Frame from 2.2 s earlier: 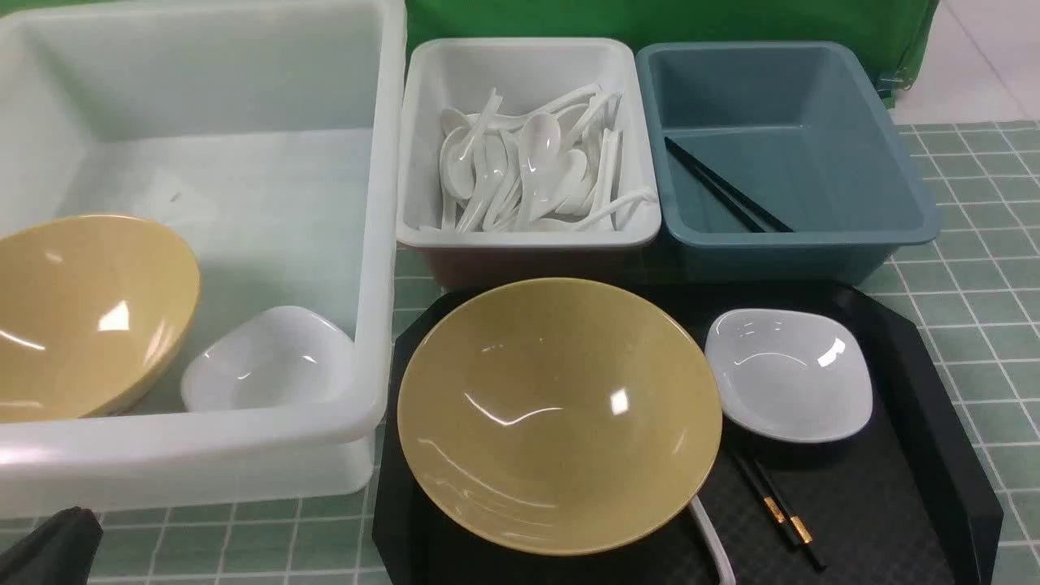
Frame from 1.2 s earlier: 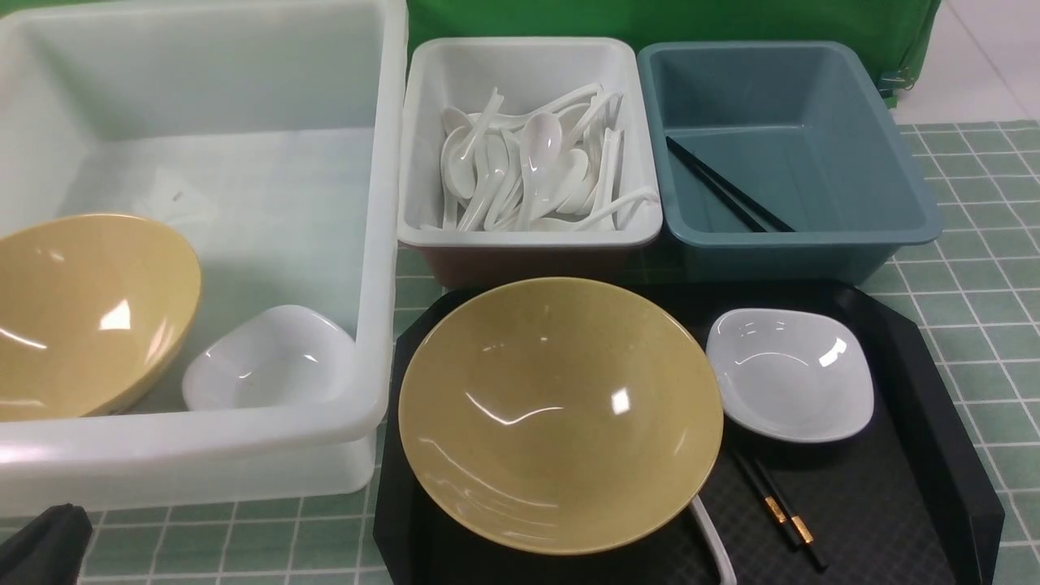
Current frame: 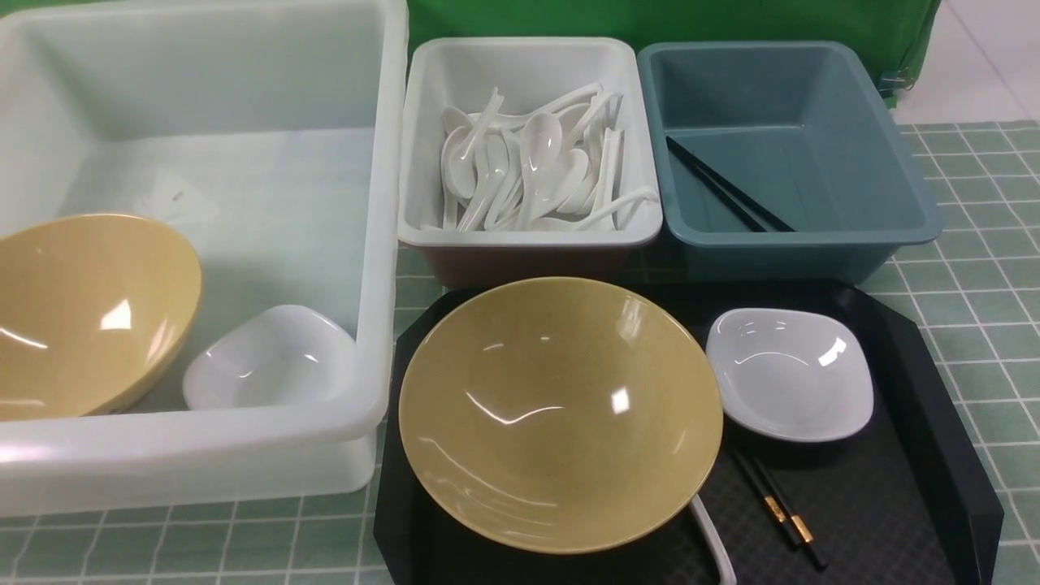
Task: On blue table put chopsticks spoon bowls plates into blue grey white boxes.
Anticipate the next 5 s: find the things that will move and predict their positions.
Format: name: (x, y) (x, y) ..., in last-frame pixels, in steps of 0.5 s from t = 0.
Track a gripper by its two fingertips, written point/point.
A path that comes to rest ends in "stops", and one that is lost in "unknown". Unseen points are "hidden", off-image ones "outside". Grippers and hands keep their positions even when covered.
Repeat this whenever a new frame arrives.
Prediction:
large yellow bowl: (559, 414) (559, 414) (559, 414) (574, 423) (600, 439) (625, 454) (647, 462) (633, 428) (483, 241) (319, 112) (104, 208)
white soup spoon: (684, 489) (684, 489) (684, 489) (697, 489) (720, 489) (742, 489) (758, 484) (766, 475) (754, 464) (744, 455) (744, 455)
robot's left gripper: outside (275, 73)/(275, 73) (581, 317)/(581, 318) (652, 487)/(652, 487) (759, 440)/(760, 441) (538, 303)/(581, 341) (528, 362)/(567, 400) (576, 363)/(583, 369) (560, 120)/(561, 121) (133, 13)/(134, 13) outside
robot's right gripper: outside outside (1030, 486)/(1036, 485) (1030, 478)/(1036, 476) (1029, 478)/(1036, 476) (1029, 473)/(1036, 472) stops

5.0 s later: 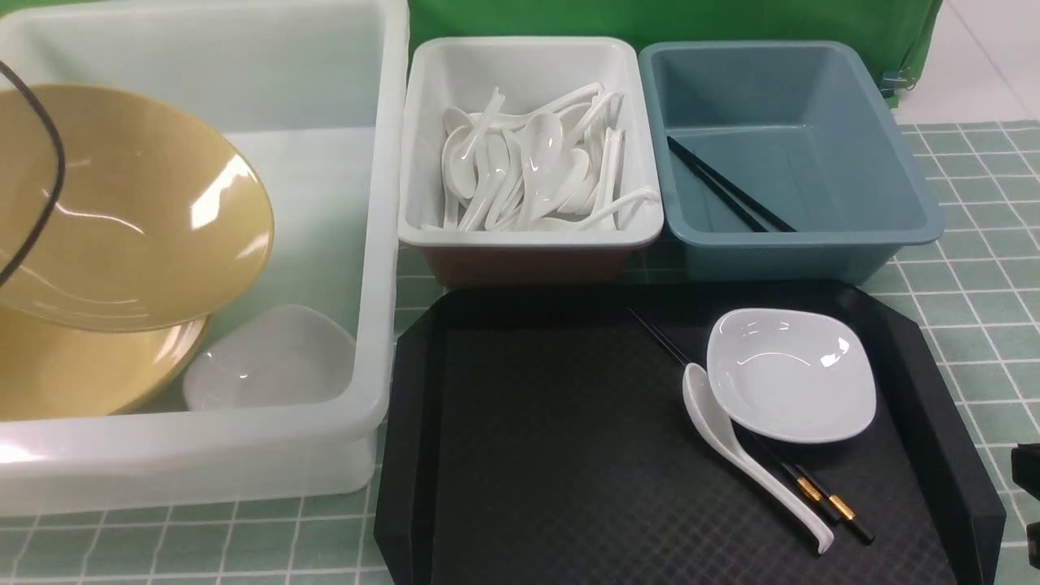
large yellow bowl: (104, 208) (73, 261) (48, 308) stops
small white square dish: (790, 375) (790, 375) (790, 375) (790, 375) (794, 367) (640, 280) (326, 258) (259, 364) (265, 375) stops
white soup spoon: (744, 455) (744, 455) (744, 455) (744, 455) (746, 453) (746, 451) (744, 453) (744, 453) (744, 453) (726, 411) (632, 196)
robot's left gripper: outside outside outside (224, 200)/(224, 200) (76, 318)/(77, 318) (25, 339)/(26, 339) (17, 327)/(18, 327) (19, 329)/(20, 329) (35, 337)/(35, 337) stops
robot's right gripper: (1024, 470)/(1036, 467) (1021, 470)/(1033, 468) (1008, 474)/(1022, 471) (918, 419)/(972, 415) (823, 394)/(868, 399) (830, 237)/(838, 236) (280, 209)/(287, 200) (293, 278)/(325, 224) (746, 404)/(786, 376) (677, 426)/(711, 406) (599, 274)/(609, 268)

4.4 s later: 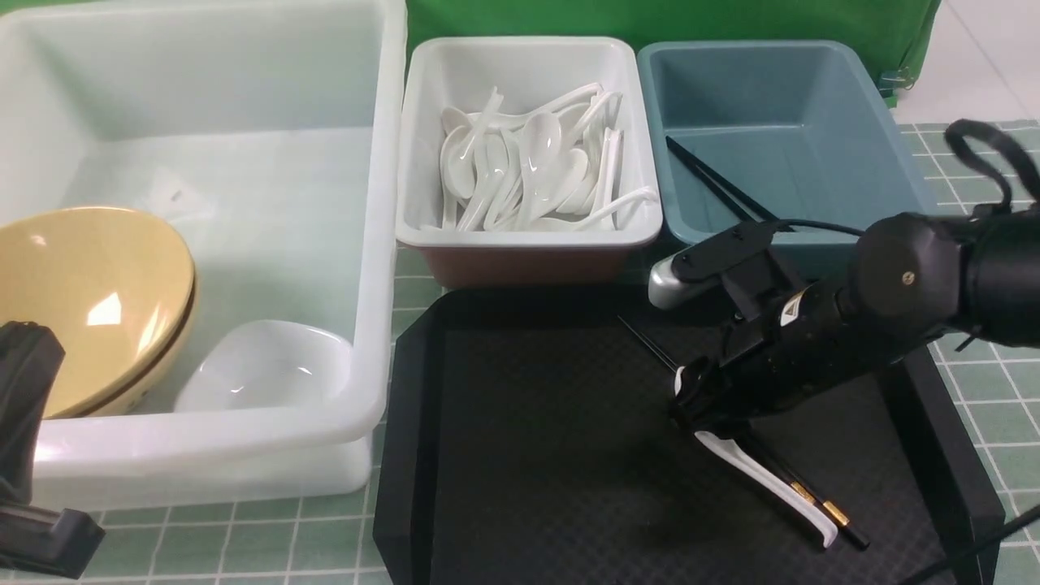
white soup spoon: (744, 453) (651, 239) (554, 126) (453, 164) stops
black chopstick with gold band: (728, 419) (738, 415) (744, 413) (744, 413) (744, 413) (741, 299) (737, 185) (750, 87) (768, 120) (752, 184) (752, 184)
black chopstick with gold band: (756, 439) (764, 433) (769, 429) (769, 429) (769, 429) (761, 313) (754, 197) (762, 94) (762, 100) (725, 136) (725, 136)
robot's right gripper: (679, 419)/(718, 396) (634, 366)/(643, 361) (484, 10)/(502, 1) (687, 169)/(720, 148) (797, 461)/(826, 439) (785, 485)/(799, 472) (768, 471)/(783, 456) (780, 27)/(803, 11) (732, 140)/(771, 135) outside (1036, 426)/outside

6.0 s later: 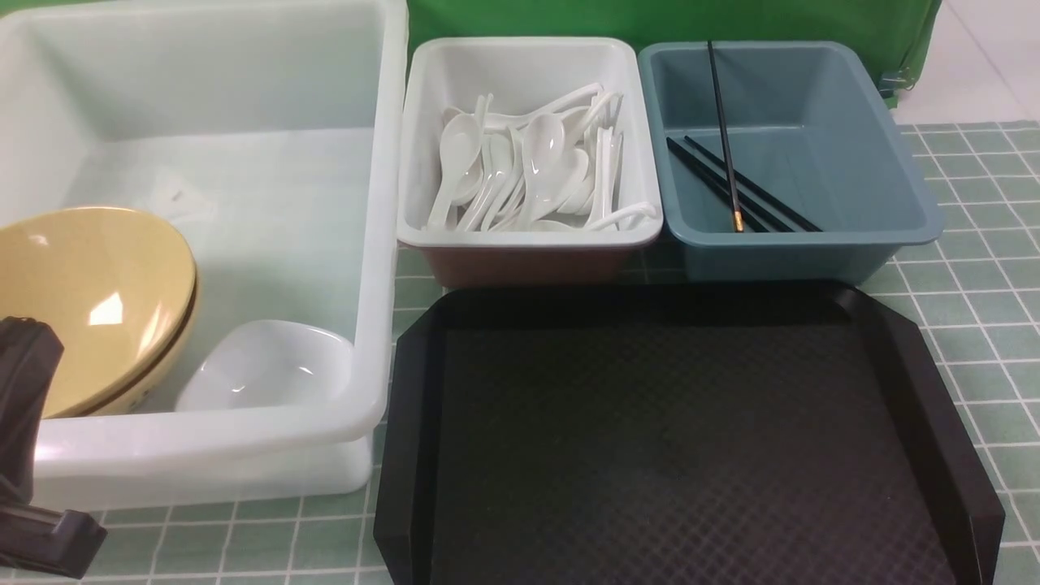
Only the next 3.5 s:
robot's left gripper: (37, 333)/(37, 333) (37, 333)/(37, 333) (37, 336)/(38, 336) (45, 501)/(46, 501) (66, 530)/(67, 530) stops

